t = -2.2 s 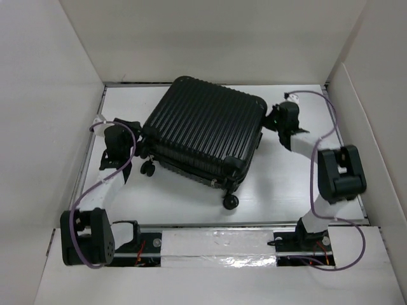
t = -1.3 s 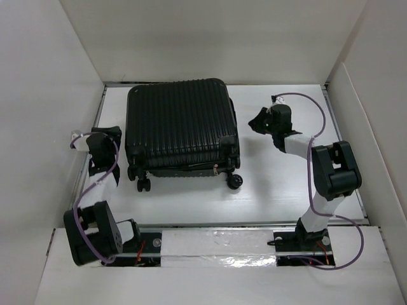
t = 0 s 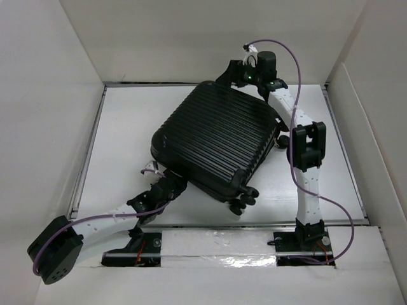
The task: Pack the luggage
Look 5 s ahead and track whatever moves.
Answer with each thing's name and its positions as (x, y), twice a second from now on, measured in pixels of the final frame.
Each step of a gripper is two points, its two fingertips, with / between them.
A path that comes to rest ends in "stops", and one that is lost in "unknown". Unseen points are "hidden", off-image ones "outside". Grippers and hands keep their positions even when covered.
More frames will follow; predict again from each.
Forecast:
black ribbed wheeled suitcase: (216, 142) (218, 140) (217, 139) (201, 129) (189, 120) (189, 119) (189, 119) (190, 119) (195, 119) stops
robot's left gripper: (179, 183)/(185, 178) (190, 186)/(196, 183) (208, 195)/(210, 195) (221, 189)/(223, 189) (221, 173)/(224, 174) (216, 170)/(220, 170) (206, 174)/(210, 174) (206, 171)/(209, 172) (219, 168)/(222, 168) (200, 159)/(212, 159) (124, 143)/(129, 135)
robot's right gripper: (216, 80)/(228, 79) (269, 76)/(269, 76) (281, 141)/(281, 141) (252, 118)/(252, 118) (245, 156)/(245, 156) (232, 165)/(238, 161) (224, 161)/(230, 154) (222, 164)/(222, 164) (223, 176)/(223, 176) (219, 173)/(219, 173) (221, 173)/(221, 173)

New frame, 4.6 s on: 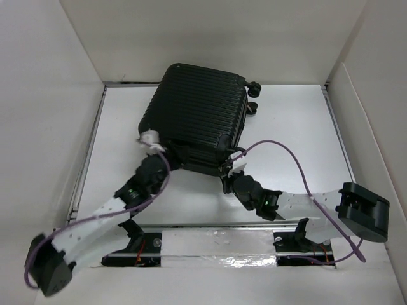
black ribbed wheeled suitcase: (195, 119) (196, 120) (201, 120) (210, 122) (218, 126) (220, 128) (219, 127) (214, 126) (203, 130) (204, 127) (207, 124)
robot's left gripper: (177, 149)/(188, 146) (121, 143)/(125, 137) (145, 140)/(145, 138) (163, 144)/(164, 143) (161, 148)/(162, 147) (165, 154)/(166, 153) (161, 151)/(166, 148) (180, 164)/(185, 162) (192, 179)/(197, 178) (194, 174)/(199, 174) (197, 167)/(203, 166)
robot's right gripper: (218, 173)/(218, 173) (222, 174)/(222, 174) (224, 176)/(224, 176) (178, 172)/(178, 172) (157, 182)/(168, 170) (252, 118)/(252, 118) (260, 100)/(272, 104) (229, 84)/(240, 84) (196, 80)/(205, 77) (229, 99)/(229, 99) (232, 179)/(239, 176)

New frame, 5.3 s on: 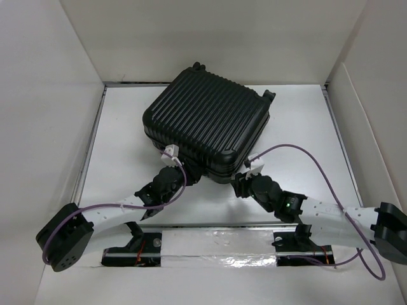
black ribbed wheeled suitcase: (207, 124) (207, 124) (210, 122) (213, 121) (211, 122) (216, 122) (217, 121) (218, 121) (223, 120) (231, 123) (237, 126)
robot's left gripper: (197, 167)/(202, 166) (200, 168)/(204, 167) (213, 169)/(216, 169) (221, 168)/(224, 169) (211, 172)/(216, 172) (222, 168)/(226, 169) (161, 143)/(168, 140) (146, 123)/(149, 115) (158, 121)/(162, 115) (165, 131)/(170, 126) (171, 138)/(176, 134)
robot's right gripper: (231, 180)/(240, 176) (230, 177)/(233, 175) (231, 179)/(232, 179) (221, 180)/(222, 179) (216, 180)/(216, 180) (228, 178)/(228, 178) (232, 175)/(232, 175) (232, 175)/(232, 175) (222, 167)/(222, 167) (180, 149)/(180, 149) (174, 175)/(187, 157)

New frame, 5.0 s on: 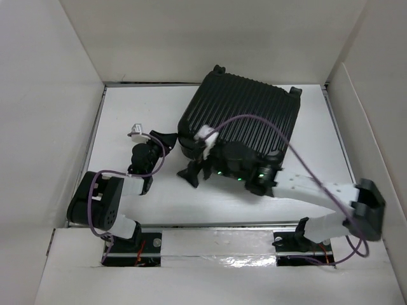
black ribbed wheeled suitcase: (238, 126) (237, 125) (235, 123) (218, 122) (219, 123) (228, 126) (228, 126) (228, 125) (230, 124) (231, 122) (235, 124)
robot's left gripper: (172, 138)/(177, 134) (169, 122)/(181, 114) (179, 122)/(191, 117) (179, 148)/(193, 145) (186, 153)/(200, 151) (189, 151)/(204, 150) (177, 152)/(179, 151) (193, 171)/(195, 171) (200, 169)/(202, 169) (208, 166)/(209, 167) (205, 164)/(214, 164)
robot's right gripper: (178, 170)/(191, 152) (298, 104)/(317, 111) (275, 94)/(289, 98) (228, 77)/(243, 74) (227, 75)/(242, 71) (243, 64)/(262, 45) (228, 158)/(228, 158) (226, 180)/(231, 177) (226, 172)/(229, 171) (221, 178)/(221, 178) (215, 174)/(215, 174)

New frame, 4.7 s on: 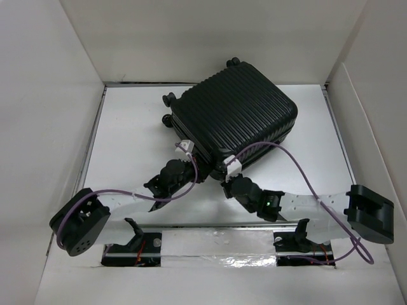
black ribbed wheeled suitcase: (232, 121) (236, 125) (238, 132) (239, 134) (238, 133) (218, 125) (216, 119) (225, 118) (225, 117) (223, 116) (221, 118)
robot's left gripper: (211, 167)/(213, 167) (190, 160)/(207, 159) (162, 105)/(176, 94) (173, 106)/(187, 96) (180, 100)/(187, 95) (150, 116)/(156, 109) (174, 145)/(181, 140) (194, 150)/(201, 148) (191, 147)/(199, 146) (195, 152)/(202, 151) (196, 156)/(203, 155)
robot's right gripper: (218, 180)/(218, 180) (215, 178)/(215, 178) (208, 195)/(208, 195) (208, 194)/(208, 194) (208, 193)/(208, 193) (222, 185)/(222, 185) (209, 171)/(209, 171) (210, 174)/(210, 174) (194, 172)/(194, 172) (179, 176)/(190, 168) (200, 166)/(210, 157)

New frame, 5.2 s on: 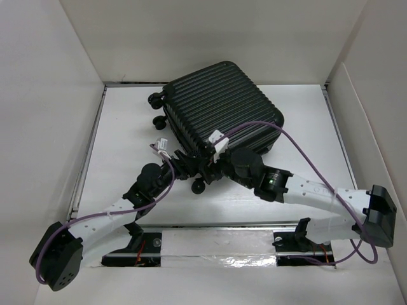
robot's left gripper: (196, 161)/(205, 159) (192, 162)/(201, 159) (186, 163)/(197, 160) (183, 172)/(184, 172) (192, 177)/(193, 177) (197, 173)/(198, 173) (194, 166)/(195, 166) (191, 164)/(192, 164) (190, 164)/(192, 164) (193, 168)/(201, 168) (199, 166)/(201, 167)
robot's right gripper: (194, 167)/(206, 152) (200, 162)/(208, 151) (203, 159)/(210, 149) (203, 151)/(204, 149) (198, 152)/(199, 151) (193, 156)/(194, 154) (185, 163)/(192, 148) (183, 164)/(190, 149) (184, 161)/(191, 149) stops

